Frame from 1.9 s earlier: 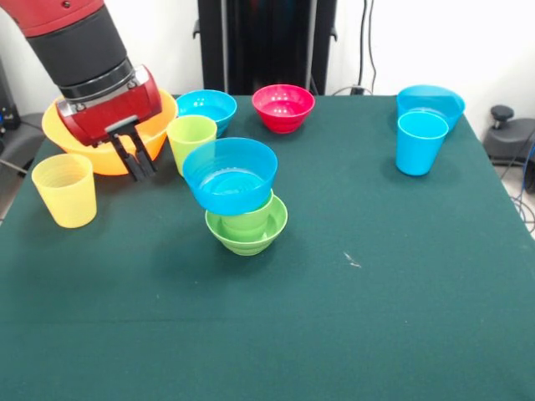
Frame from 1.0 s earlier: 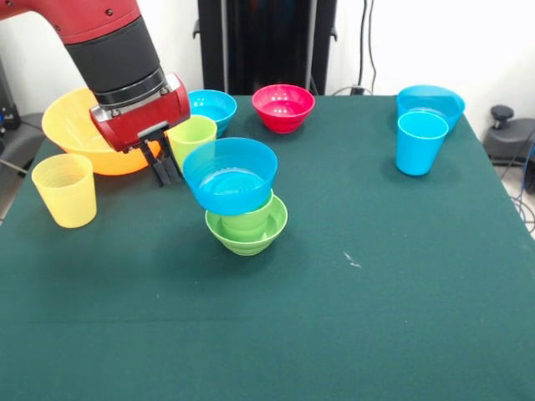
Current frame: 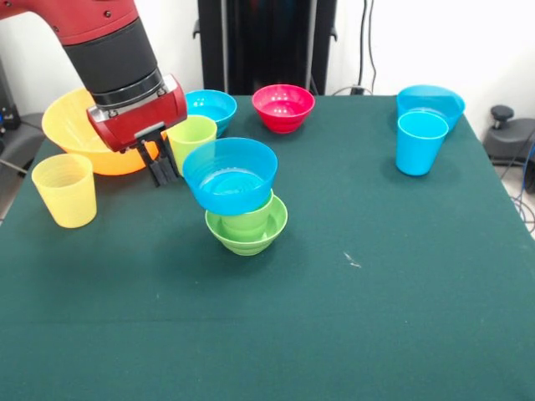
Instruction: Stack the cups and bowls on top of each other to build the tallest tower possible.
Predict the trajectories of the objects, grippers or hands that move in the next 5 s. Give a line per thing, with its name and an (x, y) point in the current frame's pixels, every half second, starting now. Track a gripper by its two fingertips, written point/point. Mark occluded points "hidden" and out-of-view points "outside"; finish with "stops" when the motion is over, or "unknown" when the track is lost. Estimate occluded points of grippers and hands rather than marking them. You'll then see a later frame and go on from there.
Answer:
gripper: (173, 182)/(173, 182) (175, 181)/(175, 181) (181, 181)/(181, 181) (181, 179)/(181, 179) (183, 177)/(183, 177) (185, 179)/(185, 179) (184, 179)/(184, 179) (183, 179)/(183, 179) (180, 178)/(180, 178) (169, 177)/(169, 177) (169, 177)/(169, 177)

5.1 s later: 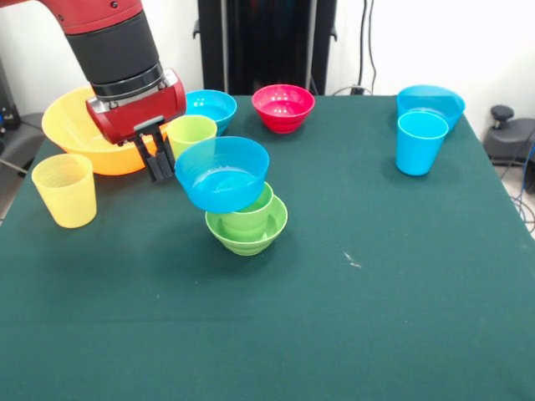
translucent blue bowl: (222, 174) (222, 174) (219, 173) (195, 178) (248, 166) (239, 171) (242, 172) (237, 170) (233, 171) stops
gripper: (169, 177)/(169, 177) (169, 177)/(169, 177) (167, 179)/(167, 179) (166, 188)/(166, 188) (169, 193)/(169, 193) (171, 193)/(171, 193) (172, 176)/(172, 176) (156, 144)/(156, 144) (170, 149)/(170, 149) (244, 171)/(244, 171) (268, 167)/(268, 167)

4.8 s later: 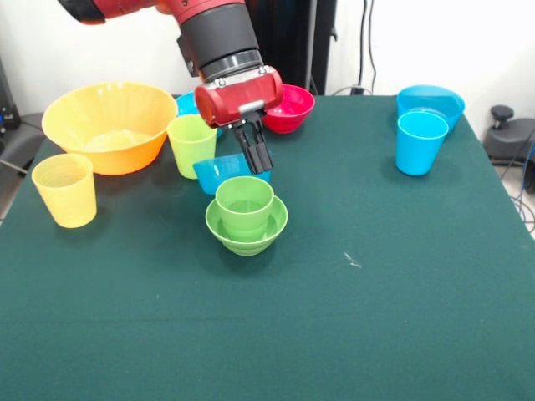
gripper: (267, 169)/(267, 169) (266, 166)/(266, 166) (254, 166)/(254, 166) (250, 165)/(250, 165) (220, 161)/(220, 161) (207, 156)/(207, 156) (243, 162)/(243, 162) (265, 158)/(265, 158) (242, 154)/(242, 154) (224, 148)/(224, 148) (225, 148)/(225, 148)

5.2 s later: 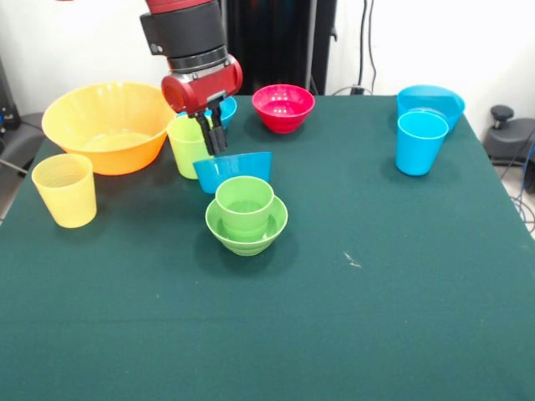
translucent blue bowl: (233, 173) (233, 173) (233, 173) (233, 173) (248, 168) stops
gripper: (223, 151)/(223, 151) (223, 150)/(202, 160) (218, 151)/(198, 161) (231, 156)/(213, 166) (259, 163)/(246, 172) (257, 162)/(243, 172) (240, 162)/(226, 171) (230, 167)/(230, 167) (228, 166)/(228, 166) (237, 161)/(223, 170) (231, 161)/(216, 169)

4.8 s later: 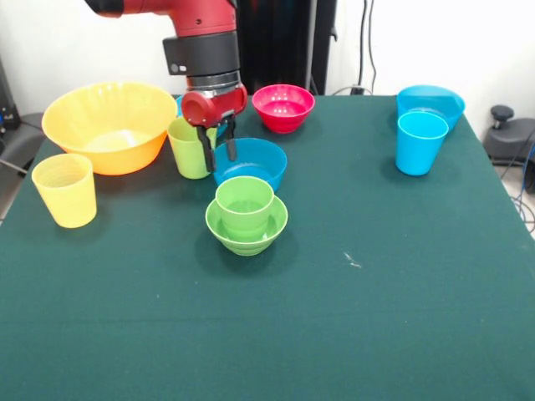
pale lime green cup: (193, 146) (193, 146) (192, 146) (190, 146) (189, 146) (188, 146) (190, 146) (186, 147) (190, 146) (197, 139) (199, 134)
gripper: (234, 160)/(219, 169) (227, 162)/(212, 170) (221, 166)/(206, 173) (217, 169)/(202, 175) (226, 171)/(211, 178) (224, 170)/(207, 176) (227, 170)/(211, 176) (222, 170)/(205, 176) (228, 172)/(212, 177) (225, 175)/(218, 177) (223, 177)/(221, 178)

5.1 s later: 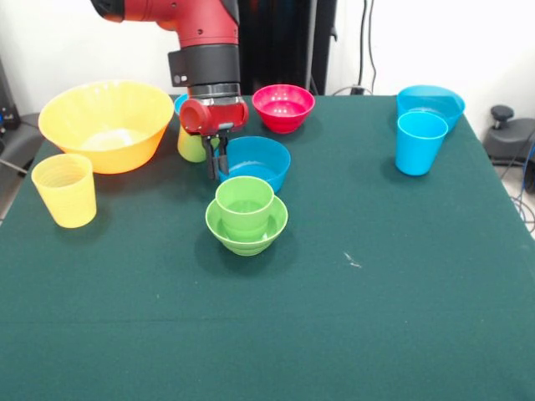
translucent blue bowl: (252, 165) (249, 164) (246, 163) (247, 163) (247, 163) (252, 164) (241, 128) (242, 102) (254, 96) (266, 90) (276, 91)
pale lime green cup: (199, 133) (198, 133) (195, 132) (192, 131) (192, 131) (191, 132) (184, 133) (182, 134) stops
large yellow-orange bowl: (107, 125) (107, 125) (107, 125) (107, 125) (107, 125) (107, 125) (97, 124) (92, 124) stops
gripper: (223, 177)/(221, 178) (221, 180)/(219, 180) (217, 182)/(215, 183) (219, 182)/(217, 183) (218, 182)/(216, 183) (220, 171)/(219, 171) (209, 131)/(209, 131) (206, 99)/(206, 99) (218, 99)/(218, 99) (229, 95)/(229, 95) (239, 98)/(239, 98)

